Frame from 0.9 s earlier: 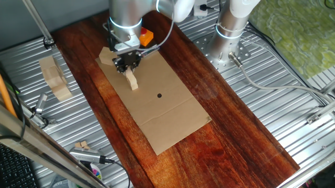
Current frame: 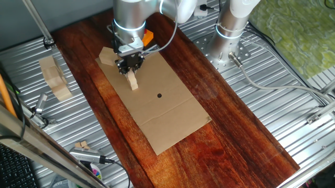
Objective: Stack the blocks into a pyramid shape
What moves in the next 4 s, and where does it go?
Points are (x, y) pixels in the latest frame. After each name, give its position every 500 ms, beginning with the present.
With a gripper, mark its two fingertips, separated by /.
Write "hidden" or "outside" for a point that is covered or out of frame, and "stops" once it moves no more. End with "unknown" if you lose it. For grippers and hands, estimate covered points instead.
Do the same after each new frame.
gripper: (133, 74)/(127, 76) (133, 73)/(128, 75) (133, 73)/(128, 76) (133, 74)/(128, 76) (133, 74)/(128, 76) (134, 73)/(127, 76) (135, 72)/(125, 77) (139, 70)/(127, 74) (141, 65)/(129, 69)

